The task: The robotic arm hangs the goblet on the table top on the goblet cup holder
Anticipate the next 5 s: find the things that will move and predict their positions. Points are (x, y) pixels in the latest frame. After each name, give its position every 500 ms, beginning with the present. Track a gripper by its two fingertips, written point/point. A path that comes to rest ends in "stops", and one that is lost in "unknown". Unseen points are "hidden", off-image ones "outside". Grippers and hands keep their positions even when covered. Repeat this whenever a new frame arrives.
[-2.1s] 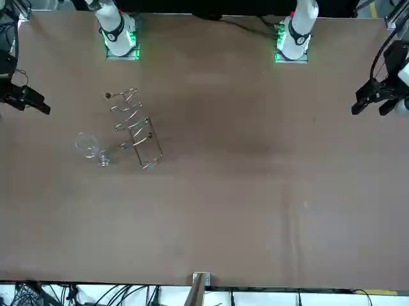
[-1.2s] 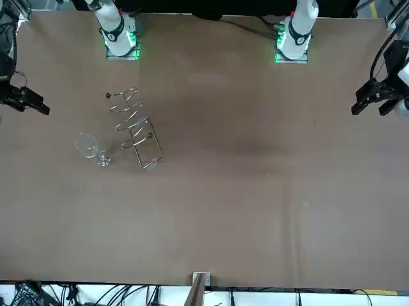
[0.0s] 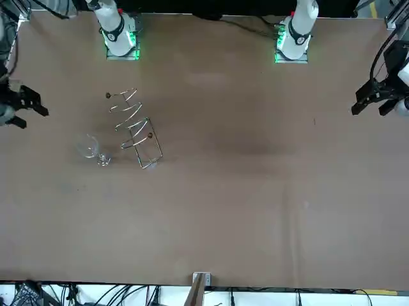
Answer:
left gripper: (48, 115)/(26, 126) (56, 121)/(38, 138) (60, 130)/(46, 150) (67, 138)/(56, 160) (76, 145)/(67, 166) (80, 149)/(73, 168) (84, 150)/(78, 169) (88, 152)/(83, 169) (92, 153)/(88, 169) (97, 153)/(92, 169) (99, 154)/(95, 170)

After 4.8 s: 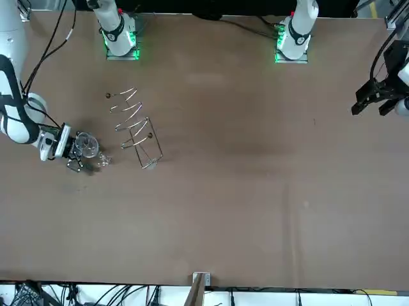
left gripper: (98, 154)/(94, 170) (100, 154)/(96, 171) (101, 154)/(97, 171) (102, 154)/(97, 171) (104, 154)/(99, 171) (106, 154)/(101, 172) (107, 157)/(103, 170) (107, 161)/(105, 168) (107, 163)/(106, 167) (106, 163)/(104, 167) (103, 164)/(102, 168)

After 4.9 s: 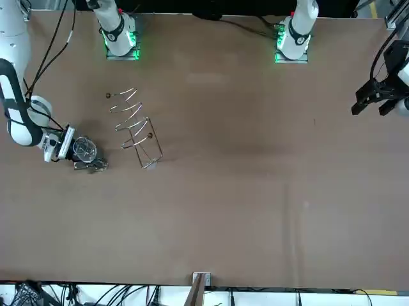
clear glass goblet: (89, 154) (84, 155) (74, 157) (71, 163) (73, 173) (71, 177) (72, 177) (73, 168) (76, 150) (78, 145) (88, 150)
left gripper: (105, 163)/(104, 167) (98, 166)/(96, 170) (85, 169)/(83, 172) (71, 170)/(69, 175) (63, 170)/(60, 176) (61, 168)/(56, 174) (62, 162)/(58, 169) (67, 150)/(63, 156) (73, 131)/(69, 135) (79, 125)/(77, 128) (92, 133)/(91, 136)

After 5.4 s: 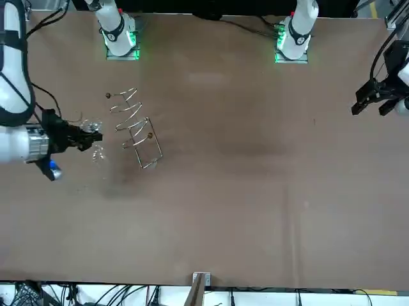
clear glass goblet: (98, 150) (109, 147) (114, 146) (118, 146) (121, 145) (124, 144) (128, 144) (132, 145) (135, 144) (137, 144) (140, 144)
left gripper: (102, 136)/(102, 139) (114, 135)/(113, 138) (118, 133)/(117, 137) (122, 132)/(122, 135) (125, 131)/(124, 135) (127, 131)/(127, 134) (131, 131)/(131, 134) (135, 131)/(134, 134) (139, 131)/(137, 134) (140, 131)/(139, 134) (136, 130)/(139, 136)

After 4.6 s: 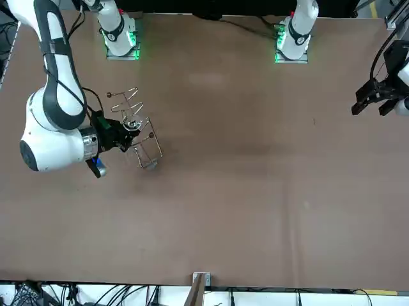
left gripper: (141, 131)/(139, 134) (135, 130)/(138, 136) (128, 129)/(137, 139) (121, 129)/(132, 143) (110, 130)/(122, 144) (89, 136)/(99, 147) (66, 145)/(71, 153) (50, 146)/(53, 154) (40, 139)/(44, 148) (47, 120)/(52, 132) (50, 111)/(56, 124)

